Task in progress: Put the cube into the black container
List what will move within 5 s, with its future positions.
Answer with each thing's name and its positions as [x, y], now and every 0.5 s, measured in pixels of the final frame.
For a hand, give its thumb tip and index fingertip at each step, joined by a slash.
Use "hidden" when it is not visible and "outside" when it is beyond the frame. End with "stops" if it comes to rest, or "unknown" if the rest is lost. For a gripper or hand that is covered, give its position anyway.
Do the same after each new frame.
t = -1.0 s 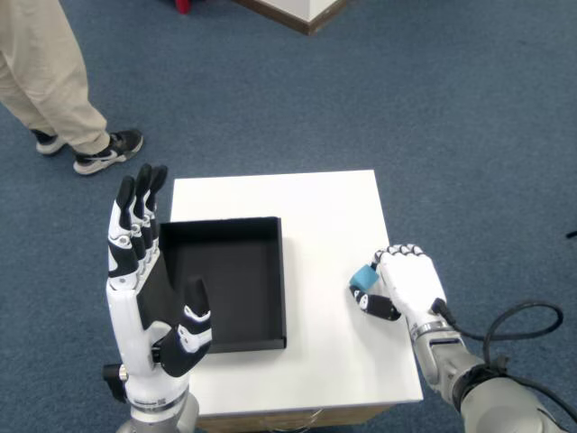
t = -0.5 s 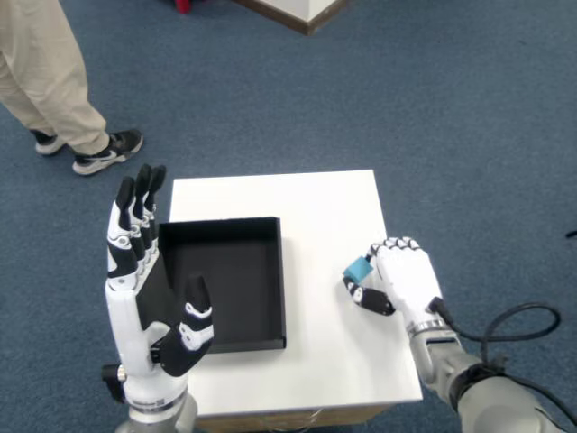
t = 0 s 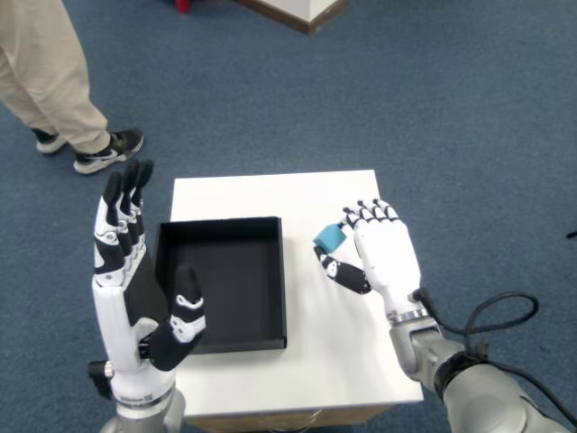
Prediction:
blue cube: [330, 239] [299, 217] [259, 218] [227, 222] [217, 230] [224, 240] [231, 249] [237, 257] [254, 262] [259, 255] [260, 254]
left robot hand: [185, 268]/[115, 174] [169, 250]/[95, 159] [174, 243]/[103, 150] [180, 245]/[112, 147] [193, 256]/[124, 148] [206, 264]/[138, 154] [220, 273]/[152, 161] [232, 279]/[164, 165] [232, 281]/[168, 166] [227, 284]/[169, 167] [161, 259]/[92, 154]
right robot hand: [316, 249]/[340, 226] [285, 229]/[308, 202] [245, 233]/[266, 201] [213, 239]/[232, 203] [205, 246]/[223, 211] [213, 256]/[229, 221] [222, 266]/[235, 231] [227, 274]/[239, 238] [223, 281]/[236, 234] [220, 286]/[234, 233] [237, 233]/[250, 195]

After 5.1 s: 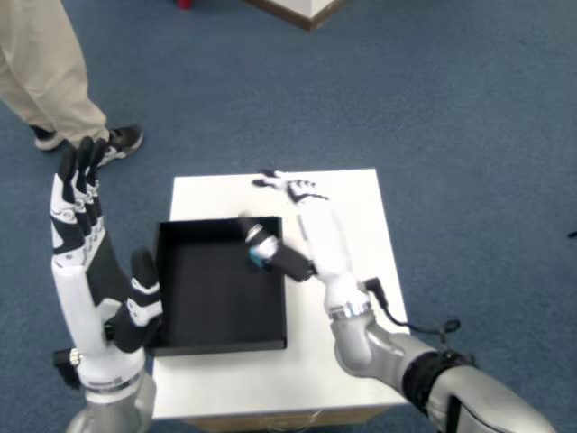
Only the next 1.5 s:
left robot hand: [142, 252]/[69, 150] [111, 235]/[53, 152] [89, 249]/[36, 178] [89, 257]/[41, 190]
right robot hand: [243, 217]/[254, 183] [365, 192]/[352, 161] [402, 202]/[385, 166] [421, 206]/[403, 165]

